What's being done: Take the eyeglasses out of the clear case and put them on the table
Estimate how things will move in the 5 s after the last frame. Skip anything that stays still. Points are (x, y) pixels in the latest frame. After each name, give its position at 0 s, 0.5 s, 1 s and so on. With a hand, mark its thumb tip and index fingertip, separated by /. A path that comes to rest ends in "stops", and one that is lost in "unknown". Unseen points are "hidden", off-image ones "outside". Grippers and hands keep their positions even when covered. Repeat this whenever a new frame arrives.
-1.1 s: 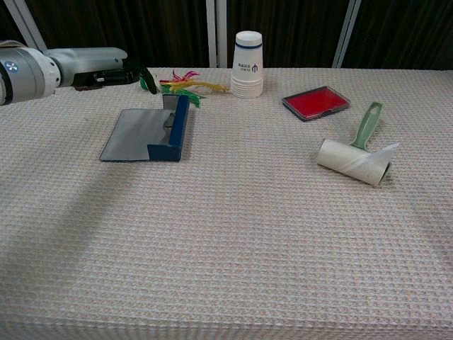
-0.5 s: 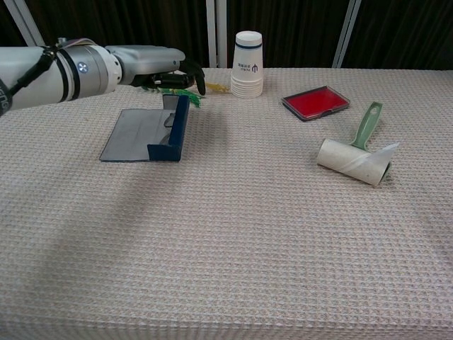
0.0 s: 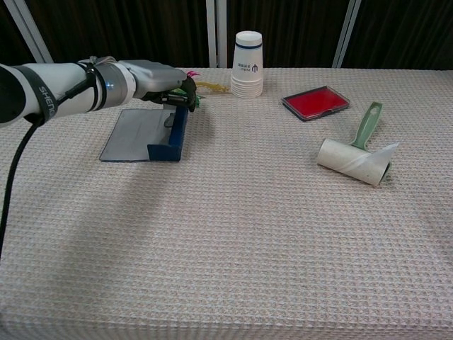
blue glasses case with grey lining: (147, 132) (130, 143) (128, 149) (130, 150) (130, 150) (131, 149) (130, 145) (119, 126) (127, 125) (131, 130) (113, 126)
round wire-frame eyeglasses: (169, 129) (141, 128) (131, 132) (131, 133) (131, 133) (132, 131) (132, 125) (121, 111) (124, 136) (119, 158) (115, 158)
left robot hand: (187, 102)/(192, 110) (125, 104)/(129, 111) (118, 104)/(119, 104) (128, 115)/(129, 108) (129, 125)/(129, 117) (129, 122)/(128, 115) (128, 115)/(128, 108) (125, 94)/(131, 84) (132, 96)/(137, 84) (137, 106)/(147, 66) (110, 106)/(122, 55)

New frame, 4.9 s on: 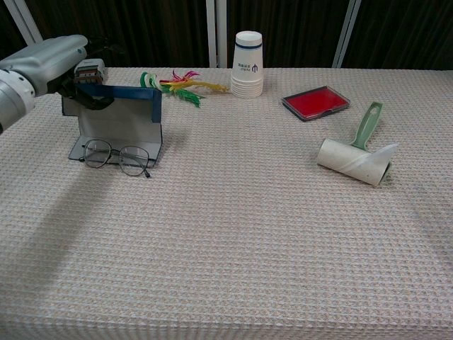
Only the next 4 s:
blue glasses case with grey lining: (115, 124) (108, 135) stops
round wire-frame eyeglasses: (116, 157) (113, 161) (113, 161) (113, 161) (113, 161) (116, 161) (126, 160) (193, 201) (214, 209)
left robot hand: (113, 100)/(124, 52) (98, 129)/(113, 69) (106, 152)/(119, 123) (116, 157)/(125, 146) (115, 157)/(120, 151) (118, 156)/(120, 152) (124, 153)/(126, 149) (187, 195)/(199, 182) (110, 147)/(129, 98)

